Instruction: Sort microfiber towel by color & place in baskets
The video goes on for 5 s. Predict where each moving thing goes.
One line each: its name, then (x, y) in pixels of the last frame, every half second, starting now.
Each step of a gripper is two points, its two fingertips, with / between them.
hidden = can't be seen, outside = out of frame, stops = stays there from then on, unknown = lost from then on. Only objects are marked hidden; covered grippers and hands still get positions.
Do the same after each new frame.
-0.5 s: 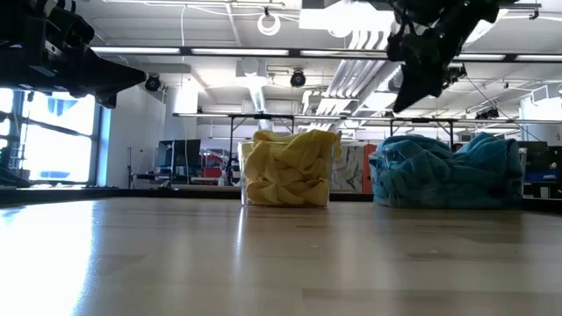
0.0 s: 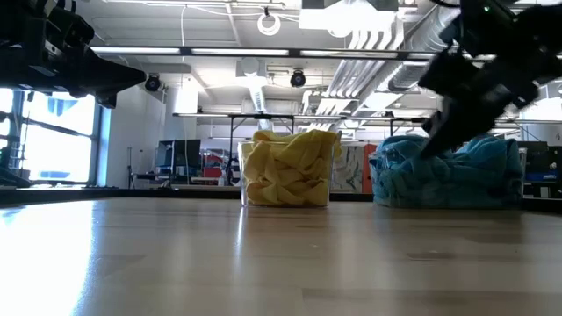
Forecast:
right gripper: (421, 157)/(425, 151) (444, 166)/(447, 160) (466, 175)/(469, 169) (464, 147)/(474, 151) (462, 120)/(479, 133) (461, 104)/(481, 121) stops

